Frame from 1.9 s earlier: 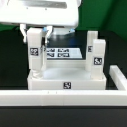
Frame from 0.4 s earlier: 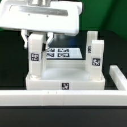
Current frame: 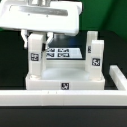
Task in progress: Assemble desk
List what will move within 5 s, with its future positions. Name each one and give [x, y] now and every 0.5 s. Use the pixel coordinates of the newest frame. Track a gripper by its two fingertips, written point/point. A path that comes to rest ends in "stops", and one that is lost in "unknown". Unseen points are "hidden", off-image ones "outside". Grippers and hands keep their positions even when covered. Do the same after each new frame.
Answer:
white desk leg: [36, 58] [29, 58] [28, 59] [28, 59] [28, 59] [28, 59] [28, 59] [28, 59] [28, 59] [28, 59] [26, 59]
white desktop with three legs: [66, 70] [59, 71] [60, 71] stops
gripper: [30, 49]/[42, 50] [24, 50]/[35, 51] [20, 49]/[39, 52] [18, 44]/[44, 48] [19, 38]/[46, 40] [19, 42]/[45, 43] [25, 44]/[50, 42] [18, 46]/[43, 45] [14, 49]/[40, 50] [13, 49]/[39, 50] [17, 50]/[29, 50]

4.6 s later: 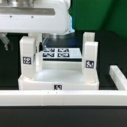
white desk leg: [28, 59] [26, 59] [24, 59] [25, 59] [27, 60] [35, 61] [38, 61] [42, 62] stops
white desktop with three legs: [60, 71] [60, 72] [61, 73] [64, 73] [68, 74] [76, 75] [79, 75] [82, 75] [82, 75] [81, 75] [78, 74]
gripper: [12, 50]/[38, 50] [17, 50]/[29, 50] [17, 50]/[28, 51] [21, 50]/[28, 52] [25, 50]/[29, 53] [36, 52]/[35, 54] [45, 53]/[42, 55] [44, 51]/[42, 57] [38, 52]/[48, 56] [31, 51]/[52, 52] [26, 52]/[52, 51]

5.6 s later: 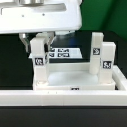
white desk leg: [40, 61] [43, 61] [47, 62] [49, 62] [49, 62] [49, 62] [49, 62] [49, 62] [47, 62] [45, 63] [45, 63]
white desktop with three legs: [74, 73] [74, 72] [73, 70] [73, 69] [72, 69] [72, 69] [72, 69] [72, 69] [71, 69] [74, 71] [79, 73]
gripper: [32, 52]/[45, 52] [36, 52]/[46, 53] [40, 53]/[45, 54] [45, 52]/[45, 55] [45, 52]/[46, 57] [40, 52]/[51, 56] [37, 53]/[59, 55] [32, 54]/[59, 54] [39, 54]/[52, 54] [38, 55]/[50, 55] [40, 55]/[46, 57]

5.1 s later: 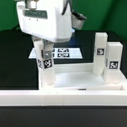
white desk leg: [45, 63] [46, 64] [46, 64] [47, 64] [48, 64] stops
gripper: [40, 55]/[45, 57] [43, 54]/[43, 58] [45, 54]/[43, 58] [41, 52]/[47, 59] [38, 53]/[55, 58] [34, 54]/[60, 56] [42, 55]/[54, 56] [42, 55]/[52, 57] [42, 55]/[49, 57] [44, 55]/[46, 58] [44, 54]/[47, 60]

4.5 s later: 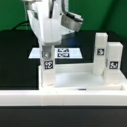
white desk leg: [48, 64] [48, 64] [49, 64] [49, 64] [49, 64] [48, 64] [45, 64] [44, 64] [45, 64] [46, 65] [48, 65]
white desktop with three legs: [80, 74] [80, 74] [80, 74] [80, 74] [80, 74] [79, 74] [77, 74] [77, 74] [78, 73] [79, 73] [80, 73]
gripper: [44, 55]/[46, 58] [44, 54]/[47, 60] [40, 54]/[55, 60] [34, 55]/[58, 58] [32, 55]/[60, 56] [37, 54]/[54, 54] [39, 55]/[51, 55] [38, 54]/[50, 56] [40, 54]/[48, 57] [42, 54]/[47, 57] [47, 54]/[47, 57]

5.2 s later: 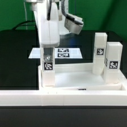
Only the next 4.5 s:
gripper: [46, 54]/[48, 60] [42, 54]/[54, 60] [36, 54]/[58, 58] [33, 55]/[60, 57] [39, 56]/[55, 57] [41, 56]/[53, 57] [42, 56]/[52, 58] [45, 56]/[50, 59] [48, 56]/[49, 59] [46, 54]/[52, 61]

